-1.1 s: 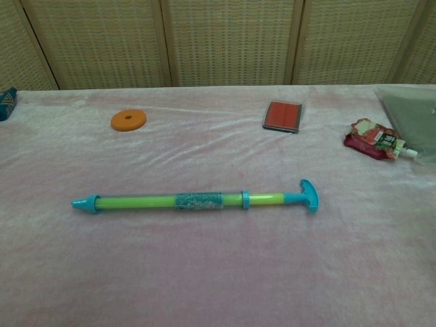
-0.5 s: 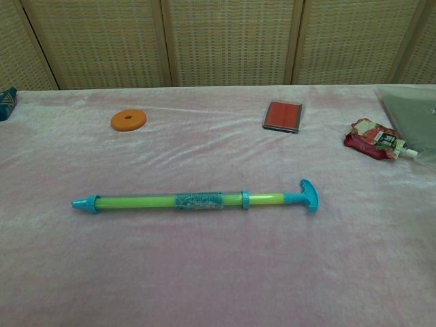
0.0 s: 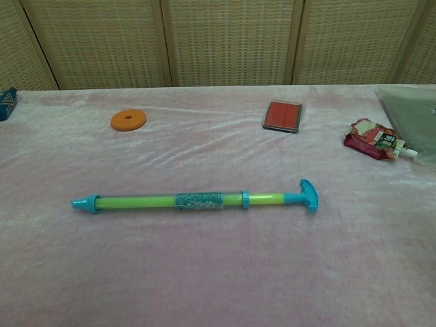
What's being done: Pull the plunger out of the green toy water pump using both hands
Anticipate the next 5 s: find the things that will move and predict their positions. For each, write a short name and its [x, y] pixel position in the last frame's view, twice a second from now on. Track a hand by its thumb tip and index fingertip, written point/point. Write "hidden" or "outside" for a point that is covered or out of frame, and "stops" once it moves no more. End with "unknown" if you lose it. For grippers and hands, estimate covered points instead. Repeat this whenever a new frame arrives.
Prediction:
green and blue toy water pump: [198, 200] [198, 200] [198, 200] [198, 200] [197, 200] [197, 201] [196, 206] [197, 172] [186, 160] [172, 160] [164, 153]
left robot hand: outside outside outside outside outside outside outside outside outside [12, 175]/[29, 130] [52, 189]/[74, 148]
right robot hand: outside [381, 183]/[361, 143] [306, 221]/[294, 190] [276, 221]/[265, 191] [282, 204]/[275, 182] [292, 208]/[288, 194] [294, 204]/[292, 191] [299, 164]/[296, 151] [296, 143]/[292, 129] [283, 143]/[279, 128] [274, 140]/[271, 126]

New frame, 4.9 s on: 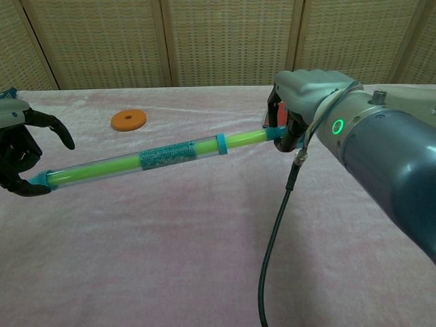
green and blue toy water pump: [166, 155] [159, 152] [158, 155] [159, 154] [155, 143] [153, 138] [163, 135] [185, 156] [196, 212] stops
left robot hand: [49, 190]/[72, 147] [58, 188]/[76, 156] [60, 189]/[72, 164] [54, 184]/[62, 163] [18, 171]/[23, 150] outside [0, 168]/[2, 146] [0, 177]/[18, 134] [0, 174]/[28, 114] outside outside
right robot hand: [276, 141]/[273, 127] [270, 140]/[268, 126] [270, 141]/[268, 127] [277, 140]/[276, 125] [308, 134]/[307, 120] [337, 125]/[337, 112] [353, 120]/[352, 106] [369, 131]/[367, 101] [387, 163]/[375, 100] [390, 163]/[371, 74] outside

